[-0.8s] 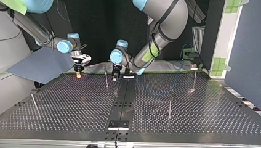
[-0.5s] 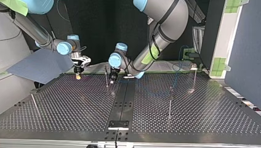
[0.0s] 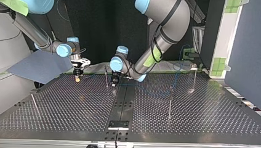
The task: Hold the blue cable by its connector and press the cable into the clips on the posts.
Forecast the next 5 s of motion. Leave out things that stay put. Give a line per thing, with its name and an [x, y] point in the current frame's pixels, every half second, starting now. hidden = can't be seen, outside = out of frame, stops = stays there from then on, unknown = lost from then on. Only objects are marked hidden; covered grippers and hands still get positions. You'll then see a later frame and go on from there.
robot's left gripper: [114, 86] [115, 85] [117, 78] [110, 72] [108, 63] [108, 63] [106, 65] [107, 65] [107, 62] [104, 60] [106, 60]

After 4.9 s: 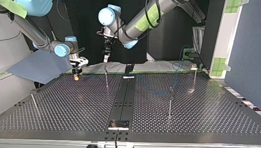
robot's left gripper: [106, 60] [109, 58] [114, 55] [121, 49] [131, 42] [138, 34] [141, 31] stops
robot's right gripper: [79, 77] [79, 76] [79, 76] [79, 76] [72, 76] [67, 78] [64, 81] stops

